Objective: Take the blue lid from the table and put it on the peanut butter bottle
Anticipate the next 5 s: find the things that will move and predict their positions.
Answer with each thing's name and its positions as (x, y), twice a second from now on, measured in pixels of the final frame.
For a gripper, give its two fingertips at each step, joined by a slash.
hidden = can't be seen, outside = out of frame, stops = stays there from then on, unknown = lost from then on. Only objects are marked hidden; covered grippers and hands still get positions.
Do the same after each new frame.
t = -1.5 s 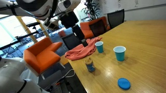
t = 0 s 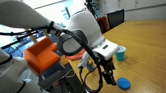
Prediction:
blue lid: (124, 84) (124, 84) (124, 84) (124, 84) (124, 84) (124, 84) (124, 83) (124, 77) (108, 63) (97, 58) (90, 57)
gripper: (115, 84)/(114, 70) (115, 86)/(113, 73) (113, 86)/(114, 73) (116, 88)/(118, 75) (120, 89)/(121, 77) (122, 89)/(123, 77) (124, 88)/(124, 78) (124, 84)/(124, 74) (110, 67)/(107, 59) (92, 55)/(88, 50) (85, 54)/(81, 50)

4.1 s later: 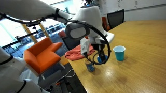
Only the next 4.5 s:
blue lid: (102, 58) (95, 57) (88, 56) (84, 56) (87, 58) (87, 59) (87, 60) stops
gripper: (105, 63)/(102, 56) (89, 54)/(85, 49) (86, 55)/(81, 50) (86, 59)/(82, 55) (89, 60)/(85, 56) (89, 61)/(85, 57) (90, 62)/(85, 58) (90, 62)/(86, 58) (91, 62)/(85, 57) (90, 53)/(84, 49)

